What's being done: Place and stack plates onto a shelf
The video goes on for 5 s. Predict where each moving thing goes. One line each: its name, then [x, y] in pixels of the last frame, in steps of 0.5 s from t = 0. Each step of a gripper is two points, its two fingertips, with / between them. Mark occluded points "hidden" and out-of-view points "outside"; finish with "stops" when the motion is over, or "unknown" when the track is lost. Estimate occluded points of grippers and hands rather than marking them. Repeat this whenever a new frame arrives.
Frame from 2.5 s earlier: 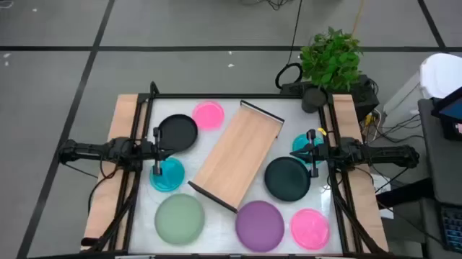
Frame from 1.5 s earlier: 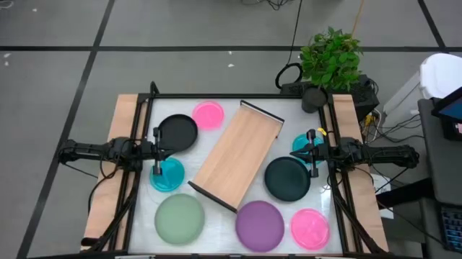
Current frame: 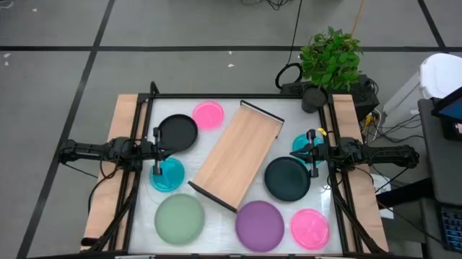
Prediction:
robot's left gripper: [180, 150]/[180, 150] [180, 150]/[180, 150] [180, 150]/[180, 150] [180, 150]/[180, 150] [180, 150]/[180, 150] [180, 150]/[180, 150] [180, 150]/[180, 150] [181, 151]/[181, 151] [180, 150]/[180, 150] [170, 142]/[170, 142] [177, 144]/[177, 144]
robot's right gripper: [289, 154]/[289, 154] [289, 154]/[289, 154] [289, 154]/[289, 154] [290, 153]/[290, 153] [298, 145]/[298, 145] [297, 139]/[297, 139] [299, 127]/[299, 127] [295, 132]/[295, 132] [289, 143]/[289, 143] [283, 151]/[283, 151] [284, 160]/[284, 160]

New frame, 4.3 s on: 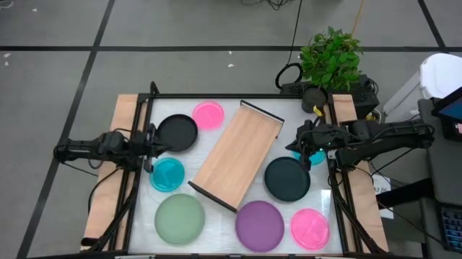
robot's left gripper: [174, 146]/[174, 146] [172, 139]/[172, 139] [185, 158]/[185, 158] [190, 166]/[190, 166] stops
robot's right gripper: [285, 148]/[285, 148] [283, 156]/[283, 156] [284, 168]/[284, 168] [285, 184]/[285, 184] [285, 201]/[285, 201] [291, 208]/[290, 202] [289, 205]/[288, 198] [289, 200]/[289, 198] [289, 199]/[289, 199] [291, 199]/[291, 199] [293, 197]/[293, 197]

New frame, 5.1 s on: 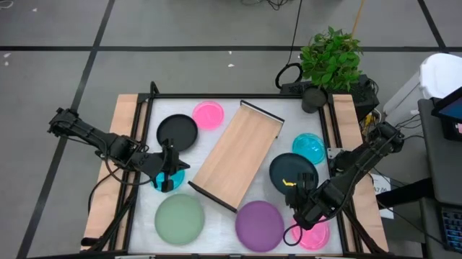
dark green plate: [294, 175] [296, 171] [295, 161] [284, 149] [268, 141] [255, 135] stops
robot's right gripper: [294, 197]/[294, 196] [296, 195]/[296, 195] [294, 185]/[294, 185] [285, 172]/[285, 172] [269, 165]/[269, 165] [258, 157]/[258, 157] [257, 152]/[257, 152] [257, 152]/[257, 152] [257, 152]/[257, 152] [255, 153]/[255, 152] [252, 154]/[252, 150]

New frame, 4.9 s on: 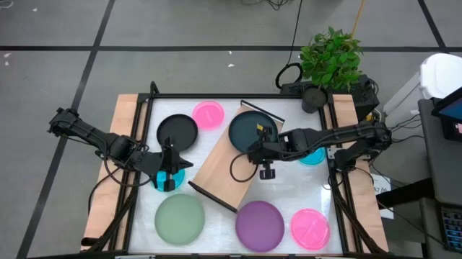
robot's left gripper: [193, 165]/[193, 165] [192, 166]/[192, 166] [176, 177]/[176, 177] [161, 197]/[160, 198] [156, 191]/[154, 196] [155, 184]/[153, 190] [158, 187]/[156, 192] [158, 189]/[158, 189] [157, 187]/[157, 187] stops
robot's right gripper: [253, 154]/[253, 151] [251, 172]/[251, 166] [262, 201]/[262, 195] [266, 206]/[266, 200] stops

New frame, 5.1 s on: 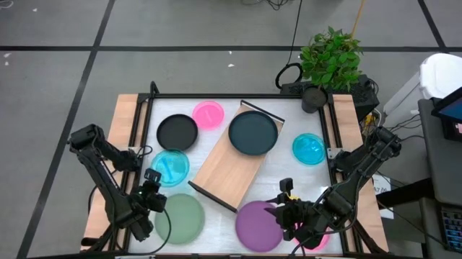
translucent blue plate: [170, 168] [176, 167] [188, 160] [205, 163] [219, 168] [222, 169] [224, 169] stops
robot's left gripper: [159, 183]/[159, 183] [167, 184]/[167, 184] [175, 175]/[175, 175] [189, 177]/[189, 177] [201, 179]/[201, 179] [205, 177]/[205, 177] [208, 178]/[208, 178] [209, 178]/[208, 179] [211, 178]/[210, 179] [206, 178]/[205, 180] [200, 177]/[199, 178]
robot's right gripper: [265, 208]/[264, 202] [265, 208]/[264, 202] [265, 208]/[264, 202] [265, 208]/[264, 202] [265, 208]/[264, 202] [265, 208]/[264, 202] [265, 208]/[264, 202] [265, 208]/[264, 202] [265, 208]/[264, 202] [268, 224]/[267, 218] [279, 241]/[278, 235]

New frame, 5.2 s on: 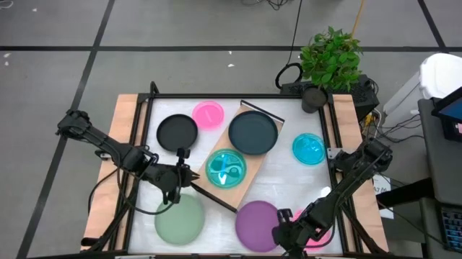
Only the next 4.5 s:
purple plate: [260, 227] [260, 227] [260, 226] [263, 224] [268, 214] [273, 203] [284, 191] [291, 183] [292, 171] [287, 155]
robot's right gripper: [283, 246]/[281, 240] [282, 248]/[279, 243] [284, 244]/[278, 235] [283, 236]/[282, 234] [283, 235]/[283, 234] [285, 226]/[285, 226] [289, 215]/[289, 215] [295, 206]/[295, 206] [296, 195]/[296, 195] [290, 180]/[290, 180]

